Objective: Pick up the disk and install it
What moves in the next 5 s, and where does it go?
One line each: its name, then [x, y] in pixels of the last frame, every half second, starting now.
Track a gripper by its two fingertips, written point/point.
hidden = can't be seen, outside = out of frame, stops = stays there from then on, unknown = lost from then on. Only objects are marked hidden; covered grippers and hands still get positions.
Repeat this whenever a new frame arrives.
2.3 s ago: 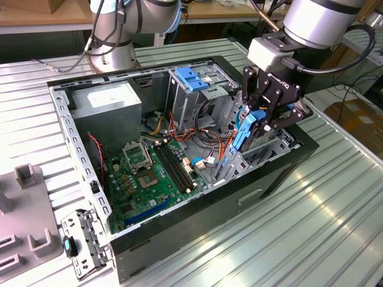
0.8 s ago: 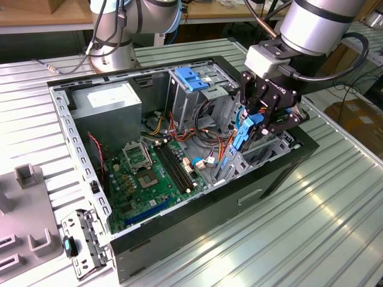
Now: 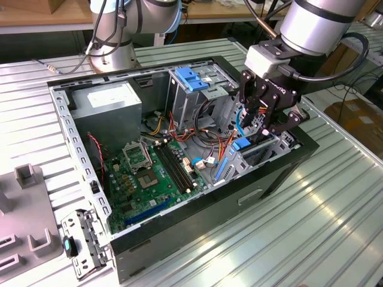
gripper: [248, 125]/[259, 137] [253, 131]/[254, 131] [253, 131]/[253, 132] [254, 131]/[254, 131] [258, 130]/[258, 130] [259, 129]/[259, 129] [259, 129]/[259, 129] [262, 128]/[262, 128] [268, 125]/[268, 125] [273, 123]/[273, 123] [274, 121]/[275, 121]

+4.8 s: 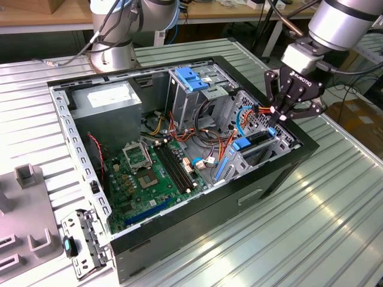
gripper: [274, 122]/[274, 122] [275, 121]/[275, 121] [275, 119]/[276, 119] [275, 118]/[276, 118] [275, 119]/[275, 119] [273, 116]/[279, 120] [274, 115]/[280, 119] [276, 112]/[282, 116] [277, 109]/[283, 113] stops

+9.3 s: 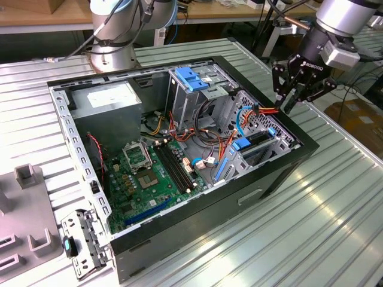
black power connector with coloured wires: [281, 112] [280, 111] [279, 111] [278, 110] [277, 109] [277, 109] stops
gripper: [277, 106]/[286, 108] [275, 106]/[283, 109] [280, 104]/[283, 104] [279, 104]/[282, 105] [276, 105]/[279, 106] stops

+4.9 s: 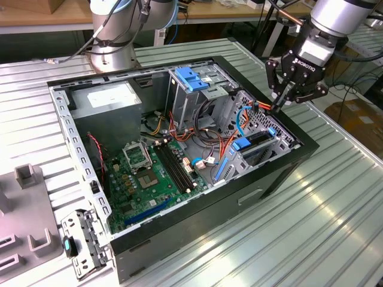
black power connector with coloured wires: [274, 109] [272, 109] [271, 110] [269, 110] [268, 111] [267, 111] [266, 112] [265, 112] [263, 113] [260, 115] [262, 119]
gripper: [274, 106]/[277, 107] [274, 106]/[277, 108] [271, 107]/[274, 109] [269, 108]/[272, 109] [269, 108]/[272, 110] [269, 108]/[271, 110] [269, 108]/[271, 110] [268, 109]/[270, 111] [265, 110]/[268, 112] [262, 112]/[264, 114] [265, 117]/[267, 119]

